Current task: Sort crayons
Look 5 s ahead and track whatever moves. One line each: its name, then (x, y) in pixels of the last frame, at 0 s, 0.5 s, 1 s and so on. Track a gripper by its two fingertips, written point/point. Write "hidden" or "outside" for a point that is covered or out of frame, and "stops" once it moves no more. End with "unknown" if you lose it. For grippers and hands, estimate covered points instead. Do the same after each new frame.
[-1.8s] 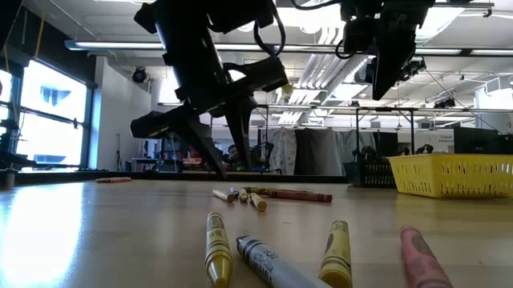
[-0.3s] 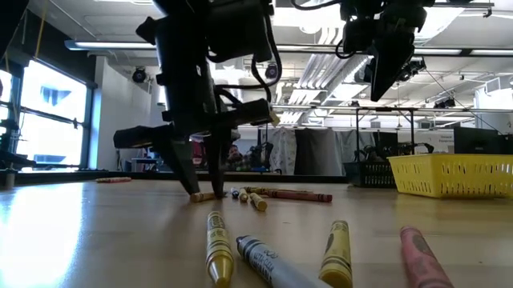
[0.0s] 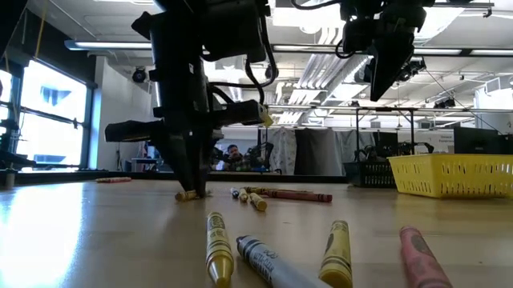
yellow crayon: (193, 194) (224, 134) (269, 58) (279, 45) (284, 37) (287, 36) (315, 76) (360, 148) hidden hidden hidden
robot's left gripper: (180, 210)/(182, 210) (225, 141)/(225, 141) (268, 56)/(268, 56) (282, 40)/(282, 40) (288, 32)/(288, 32) (288, 29)/(289, 29) (284, 43)/(291, 32) (286, 42)/(292, 32) (286, 46)/(292, 35) (223, 114)/(234, 107) (230, 173)/(245, 169)
robot's right gripper: (377, 92)/(374, 101) (350, 86)/(349, 94) (280, 25)/(284, 38) (281, 31)/(286, 43) (280, 30)/(285, 42) (280, 28)/(280, 29) (310, 71)/(311, 71) (354, 151)/(354, 151) (374, 157)/(381, 157) (363, 102)/(366, 108) (366, 86)/(368, 93)

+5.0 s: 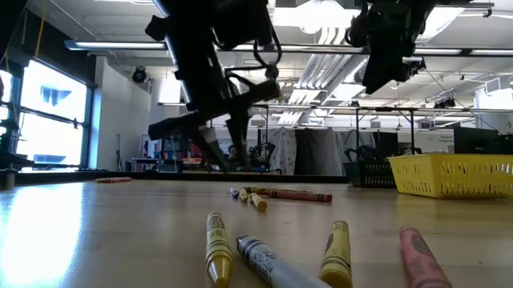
gray crayon: (234, 193) (232, 193) (221, 191) (228, 160) (264, 52) (269, 45) (273, 40) (275, 38) hidden hidden hidden
robot's left gripper: (230, 173)/(245, 169) (227, 194)/(241, 192) (218, 201)/(222, 201) (233, 163)/(233, 163) (267, 52)/(267, 52) (272, 39)/(272, 39) (278, 31)/(278, 31) (279, 30)/(279, 30) (275, 43)/(280, 36) (274, 50)/(279, 42) (265, 64)/(270, 58)
robot's right gripper: (366, 86)/(368, 93) (364, 82)/(365, 90) (363, 83)/(365, 90) (351, 77)/(354, 85) (298, 32)/(303, 43) (274, 31)/(279, 45) (270, 34)/(275, 46) (272, 38)/(272, 39) (293, 43)/(294, 44) outside outside

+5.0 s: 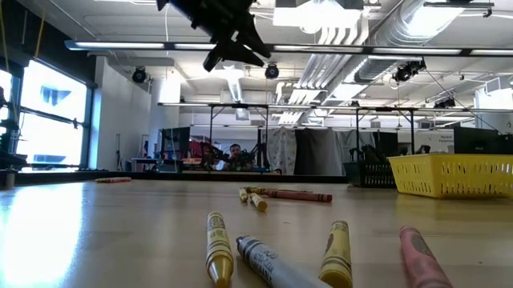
yellow crayon: (288, 192) (288, 192) (288, 192) (288, 192) (288, 192) (288, 192) (288, 192) (281, 192) (275, 191) (269, 191) (295, 133)
robot's left gripper: (265, 64)/(270, 58) (263, 66)/(268, 61) (260, 70)/(264, 63) (206, 80)/(210, 76) (182, 56)/(185, 53) (171, 50)/(175, 46) stops
robot's right gripper: outside outside outside (378, 134)/(379, 137) (289, 155)/(294, 156) (254, 171)/(261, 172) (254, 173)/(260, 173) (248, 171)/(255, 171) (253, 191)/(260, 191) (258, 191)/(260, 191) (293, 136)/(293, 136)

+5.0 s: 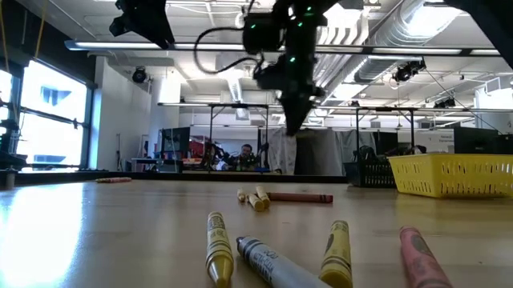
yellow crayon: (295, 133) (338, 144) hidden hidden hidden hidden hidden hidden hidden hidden hidden
red crayon: (298, 198) (298, 198) (298, 198) (298, 198) (298, 198) (298, 198) (298, 198) (312, 186) (347, 155) (382, 125) (423, 111)
robot's left gripper: (169, 49)/(173, 44) (167, 51)/(171, 48) (164, 54)/(169, 51) (169, 67)/(176, 65) (177, 77)/(183, 74) (171, 54)/(173, 47) (173, 53)/(174, 47) (173, 55)/(174, 49) (174, 56)/(175, 50) (174, 56)/(175, 51) (176, 58)/(177, 54)
robot's right gripper: (293, 136)/(293, 136) (352, 143)/(352, 143) (360, 150)/(364, 150) (329, 128)/(331, 130) (309, 116)/(313, 120) (303, 125)/(307, 131) (300, 174)/(300, 176) (304, 210)/(304, 210) (311, 209)/(312, 210) (327, 163)/(327, 163) (433, 114)/(433, 114)

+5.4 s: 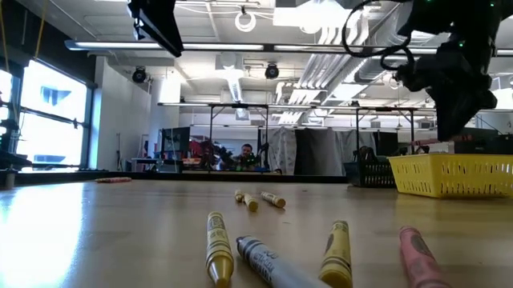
yellow crayon: (273, 199) (273, 199) (273, 199) (273, 199) (273, 199) (282, 200) (300, 200) (315, 192) (337, 166) (362, 138) (375, 155)
robot's left gripper: (179, 57)/(181, 53) (184, 53)/(186, 49) (116, 114)/(115, 111) (110, 117)/(108, 113) (112, 116)/(110, 112) (112, 116)/(111, 112) (112, 116)/(111, 112) (106, 117)/(104, 114) (100, 120)/(99, 118) (106, 119)/(108, 117) (122, 117)/(127, 116)
robot's right gripper: (444, 141)/(446, 142) (366, 72)/(370, 79) (313, 108)/(320, 115) (293, 164)/(302, 167) (271, 172)/(281, 174) (271, 194)/(282, 196) (288, 203)/(298, 204) (291, 201)/(293, 201) (334, 129)/(334, 129) (348, 138)/(349, 138) (366, 153)/(367, 153)

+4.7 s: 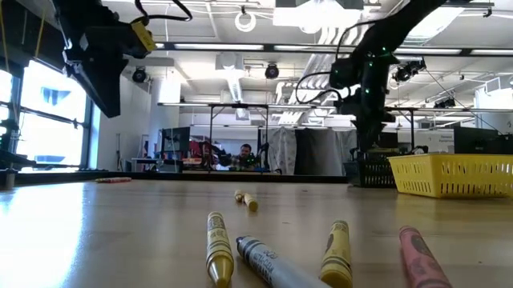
yellow crayon: (250, 202) (250, 202) (250, 202) (250, 202) (250, 202) (250, 202) (250, 202) (253, 201) (290, 166) (337, 123) (354, 134)
yellow crayon: (239, 195) (239, 195) (239, 195) (239, 195) (239, 195) (239, 195) (239, 195) (223, 195) (200, 193) (176, 191) (170, 190)
robot's left gripper: (113, 118)/(116, 117) (124, 117)/(130, 116) (123, 118)/(129, 117) (120, 119)/(123, 118) (121, 119)/(123, 118) (121, 119)/(122, 118) (117, 119)/(118, 118) (117, 119)/(118, 118) (115, 119)/(116, 118) (116, 119)/(118, 117) (130, 116)/(135, 114)
robot's right gripper: (363, 152)/(364, 152) (365, 152)/(368, 152) (339, 136)/(345, 139) (287, 142)/(299, 148) (262, 177)/(278, 180) (257, 178)/(273, 182) (244, 203)/(262, 207) (266, 214)/(272, 214) (284, 191)/(286, 192) (345, 124)/(345, 124) (355, 134)/(355, 134)

